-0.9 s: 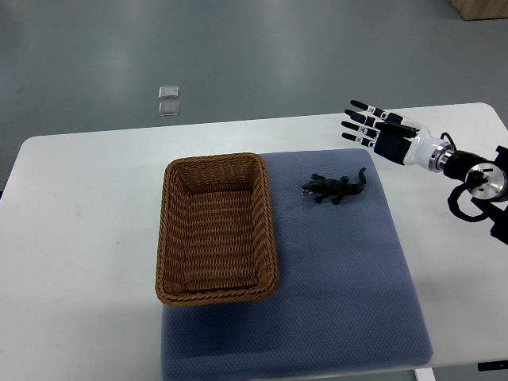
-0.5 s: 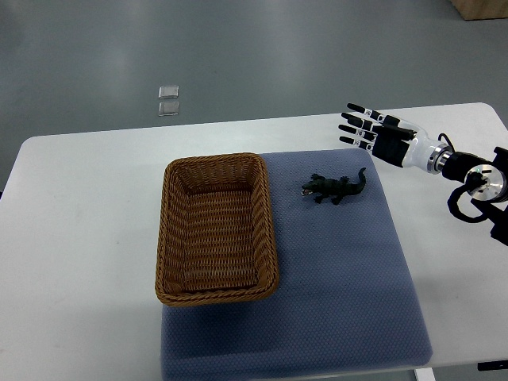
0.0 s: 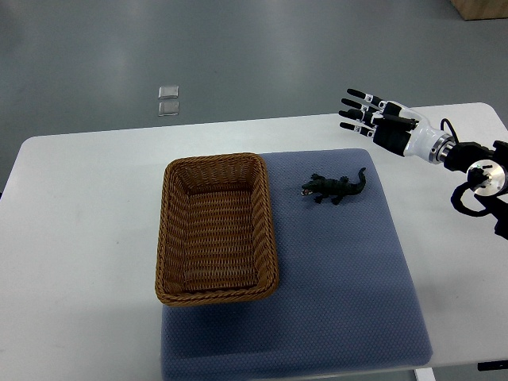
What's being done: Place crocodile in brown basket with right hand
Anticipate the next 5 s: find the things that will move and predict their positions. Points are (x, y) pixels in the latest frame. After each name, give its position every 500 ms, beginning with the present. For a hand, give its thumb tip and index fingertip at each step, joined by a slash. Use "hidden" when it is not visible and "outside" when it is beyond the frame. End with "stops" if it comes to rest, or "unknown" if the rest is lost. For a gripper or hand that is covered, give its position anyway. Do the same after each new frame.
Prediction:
dark green toy crocodile: (335, 187) (335, 187) (335, 187) (335, 187) (335, 187) (335, 187) (335, 187) (335, 187) (337, 187) (337, 186) (310, 174)
white and black robot hand: (376, 116)/(348, 90) (363, 140)/(327, 110) (349, 164)/(307, 130) (338, 185)/(290, 149) (335, 198)/(289, 165) (334, 203)/(290, 172) (334, 202)/(296, 171) (334, 202)/(300, 172) (335, 202)/(306, 175) (335, 201)/(311, 176) (311, 188)/(284, 163)

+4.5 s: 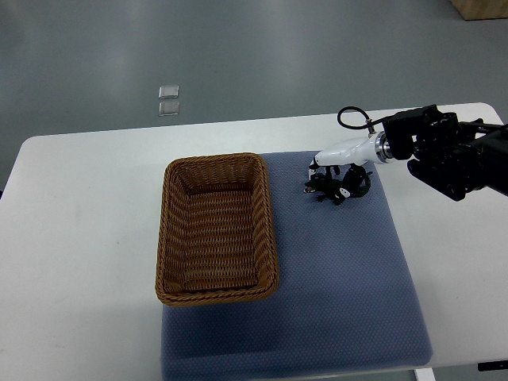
dark green toy crocodile: (337, 187) (311, 174) (284, 161) (257, 148) (243, 173) (229, 198) (224, 214) (221, 222) stops
white and black robot hand: (335, 201)/(311, 176) (311, 188)/(284, 163) (287, 175)/(257, 150) (263, 162)/(229, 137) (250, 185)/(215, 165) (237, 209)/(200, 192) (231, 222)/(189, 205) (227, 212)/(170, 181) (228, 159)/(198, 108) (321, 138)/(292, 106) (358, 128)/(331, 103)

